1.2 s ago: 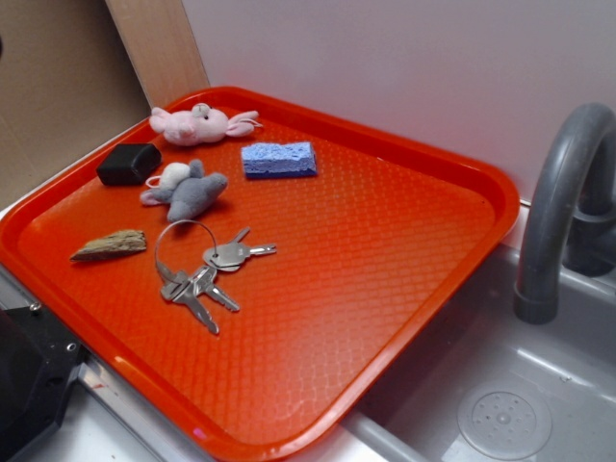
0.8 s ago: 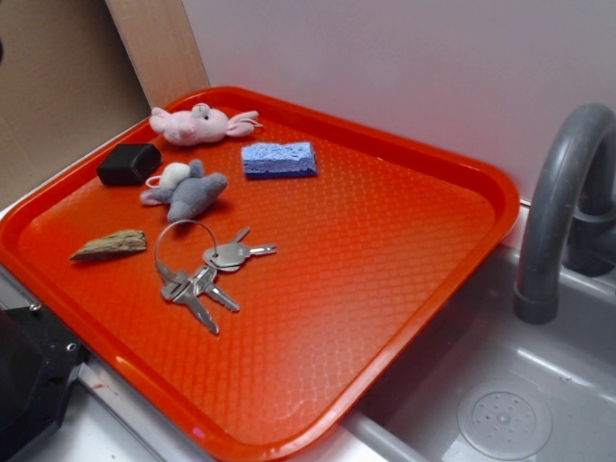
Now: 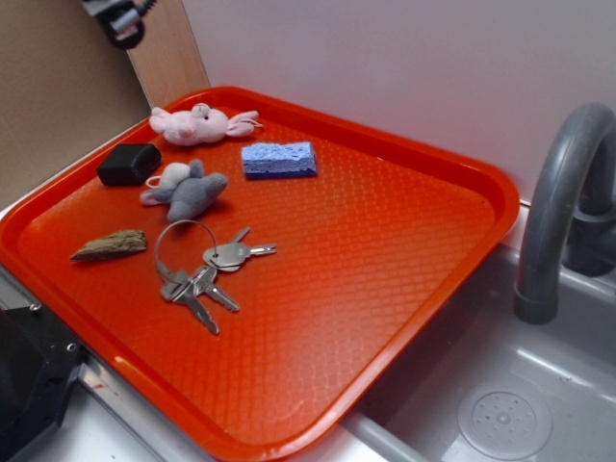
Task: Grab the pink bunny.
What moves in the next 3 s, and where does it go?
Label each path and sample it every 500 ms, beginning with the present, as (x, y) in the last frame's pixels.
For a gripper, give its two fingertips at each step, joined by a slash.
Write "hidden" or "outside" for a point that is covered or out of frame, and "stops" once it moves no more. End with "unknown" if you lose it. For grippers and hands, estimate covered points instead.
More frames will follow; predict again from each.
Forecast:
pink plush bunny: (200, 126) (200, 126) (200, 126) (199, 126) (199, 113) (172, 90) (126, 45)
robot's right gripper: outside/(125, 28) (167, 21)/(172, 73) (206, 87)/(203, 135) (195, 113)/(190, 149) (194, 105)/(193, 133) (172, 72)/(181, 99) (123, 49)/(147, 74)

